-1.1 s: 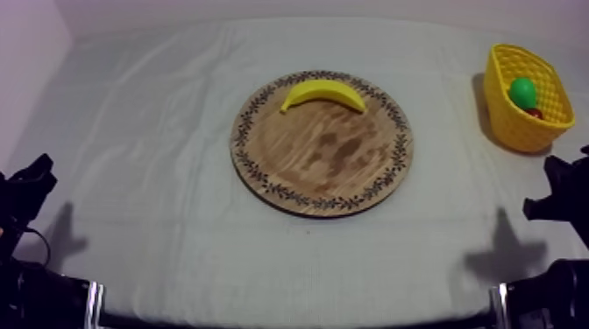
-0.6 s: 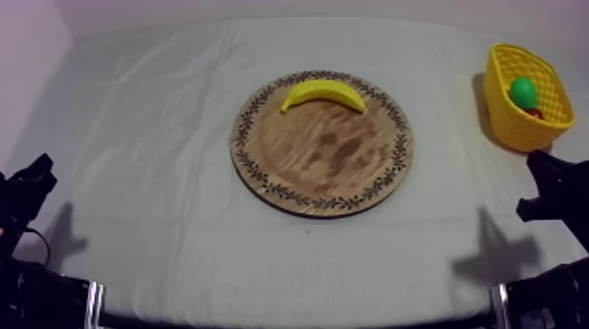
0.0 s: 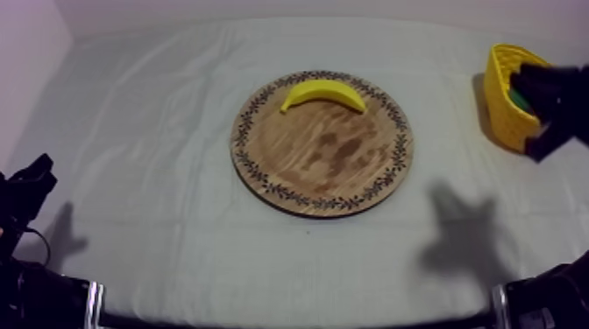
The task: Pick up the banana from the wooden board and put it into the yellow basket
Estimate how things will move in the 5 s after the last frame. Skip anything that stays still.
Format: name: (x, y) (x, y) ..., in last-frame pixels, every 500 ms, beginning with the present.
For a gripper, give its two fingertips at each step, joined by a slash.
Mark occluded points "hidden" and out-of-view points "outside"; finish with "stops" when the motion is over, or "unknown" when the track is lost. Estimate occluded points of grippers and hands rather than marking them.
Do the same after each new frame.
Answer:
yellow banana: (323, 93) (323, 93) (323, 93) (323, 93) (323, 93) (323, 93) (323, 93) (323, 93) (322, 89) (392, 67) (480, 39)
robot's right gripper: (513, 102)/(526, 92) outside (412, 18)/outside (386, 62)/(394, 46) (374, 82)/(395, 35) (342, 102)/(360, 55) (321, 119)/(338, 75) (314, 102)/(335, 62) (317, 92)/(329, 72) (343, 73)/(355, 57) (455, 25)/(474, 17)

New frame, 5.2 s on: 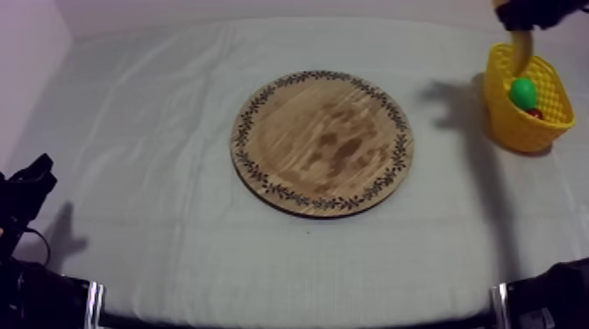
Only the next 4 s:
yellow banana: (515, 28) (552, 44) (539, 72) (528, 101) stops
robot's right gripper: (514, 31)/(534, 26) (554, 43)/(574, 42) (533, 72)/(555, 71) (528, 76)/(551, 74) (522, 63)/(523, 63) (523, 119)/(525, 119) (522, 159)/(522, 159) (539, 173)/(539, 173) (540, 173)/(541, 172)

